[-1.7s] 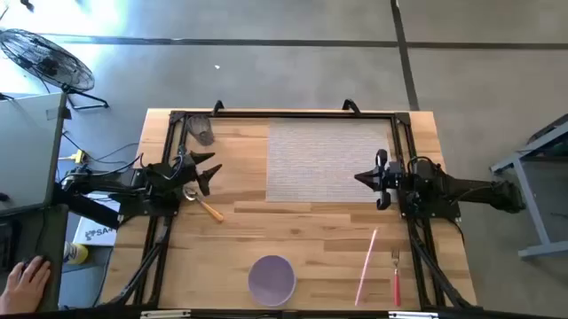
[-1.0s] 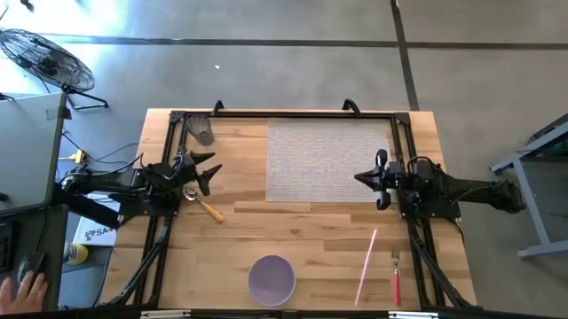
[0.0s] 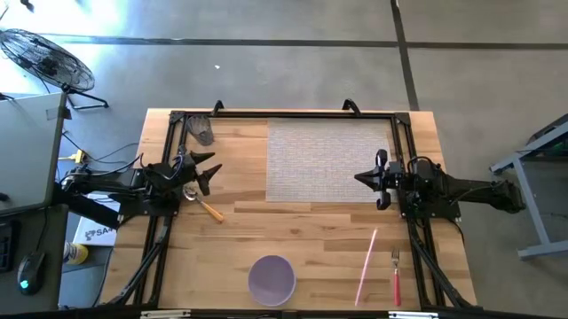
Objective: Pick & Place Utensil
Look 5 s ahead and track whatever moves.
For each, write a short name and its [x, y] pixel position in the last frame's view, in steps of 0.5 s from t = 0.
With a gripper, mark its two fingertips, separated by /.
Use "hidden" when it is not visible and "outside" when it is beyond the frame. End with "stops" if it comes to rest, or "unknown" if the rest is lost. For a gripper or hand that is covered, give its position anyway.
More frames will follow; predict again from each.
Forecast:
robot's left gripper: [215, 154]/[221, 164] [215, 154]/[221, 164] [221, 164]/[225, 174] [221, 163]/[224, 173] [221, 162]/[224, 172] [222, 166]/[225, 177] [228, 181]/[225, 193] [237, 194]/[234, 206] [255, 210]/[254, 224] [266, 228]/[265, 243] [257, 240]/[255, 256]

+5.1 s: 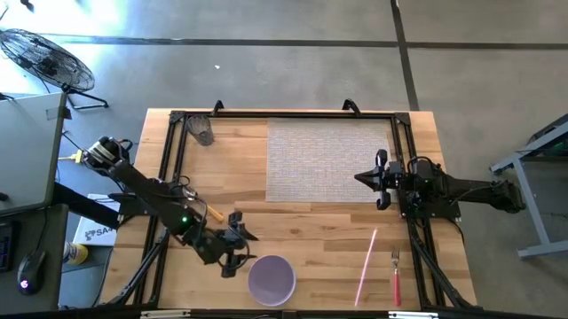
purple bowl: [272, 281] [272, 281] [272, 281] [272, 281] [270, 281] [269, 279] [273, 269] [287, 240] [300, 189] [306, 153] [320, 149]
robot's left gripper: [259, 241]/[258, 256] [267, 261]/[266, 277] [263, 250]/[266, 264] [264, 245]/[269, 258] [263, 254]/[265, 263] [264, 256]/[265, 259] [272, 243]/[272, 244] [286, 225]/[286, 226] [292, 162]/[292, 162] [299, 137]/[299, 137] [312, 138]/[312, 138]

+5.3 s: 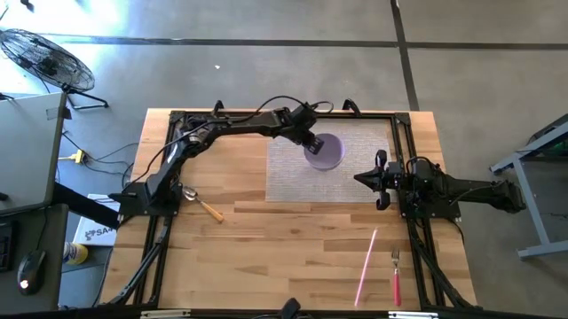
purple bowl: [324, 152] [321, 155] [321, 158] [322, 158] [322, 158] [322, 158] [322, 158] [327, 157] [333, 156] stops
robot's left gripper: [312, 140]/[312, 140] [309, 143]/[310, 143] [309, 142]/[313, 146] [296, 137]/[302, 143] [286, 160]/[289, 168] [294, 170]/[296, 178] [302, 169]/[304, 177] [304, 160]/[307, 168] [315, 160]/[318, 168] [297, 157]/[301, 165] [263, 176]/[263, 176]

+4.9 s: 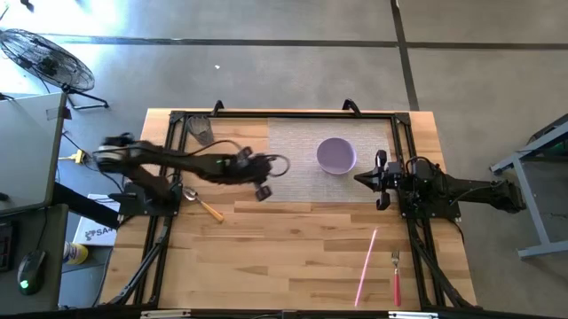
robot's left gripper: [269, 171]/[270, 172] [222, 175]/[225, 178] [202, 154]/[222, 162] [195, 145]/[214, 146] [194, 141]/[213, 139] [197, 141]/[215, 137] [195, 136]/[212, 130] [194, 136]/[211, 131] [196, 129]/[213, 124] [196, 129]/[214, 124] [200, 133]/[218, 130]

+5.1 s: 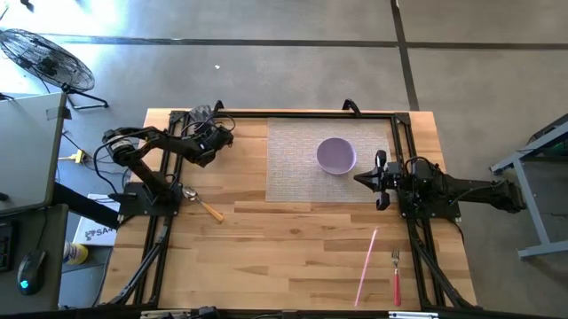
translucent gray cup: [202, 121] [204, 120] [208, 127] [217, 142] [227, 158] [237, 173] [244, 180] [248, 181] [256, 183] [267, 192] [269, 198]
robot's left gripper: [201, 133]/[218, 130] [203, 133]/[219, 131] [199, 141]/[214, 141] [211, 158]/[226, 161] [219, 174]/[234, 180] [225, 183]/[237, 194] [231, 186]/[240, 200] [239, 189]/[247, 202] [248, 185]/[258, 198] [268, 196]/[272, 213] [270, 200]/[272, 218]
robot's right gripper: [354, 178]/[354, 177] [354, 178]/[354, 177] [354, 178]/[354, 177] [354, 178]/[354, 177] [354, 178]/[354, 177] [354, 178]/[354, 177] [353, 180]/[353, 180] [353, 180]/[353, 180] [364, 160]/[364, 160] [323, 196]/[323, 196] [288, 212]/[288, 202]

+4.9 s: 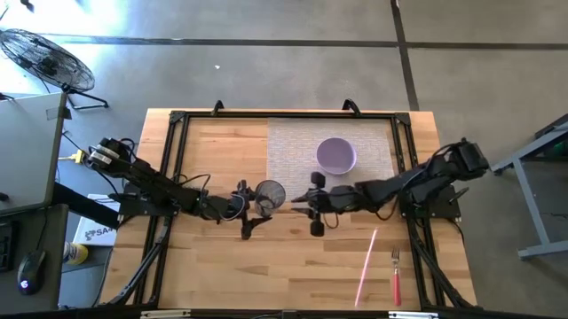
translucent gray cup: [269, 198] [270, 199] [270, 199] [268, 198] [271, 193] [296, 159] [359, 119] [376, 117] [379, 119] stops
robot's left gripper: [270, 200]/[272, 218] [271, 202]/[272, 220] [274, 200]/[276, 219] [274, 197]/[276, 216] [270, 191]/[276, 212] [266, 204]/[268, 226] [264, 210]/[265, 231] stops
robot's right gripper: [291, 209]/[291, 203] [284, 218]/[284, 193] [276, 218]/[274, 192] [260, 217]/[258, 191] [261, 209]/[262, 185] [284, 170]/[296, 148] [348, 121]/[371, 114] [365, 111]/[386, 113] [368, 114]/[387, 119] [366, 116]/[385, 121] [372, 121]/[391, 127]

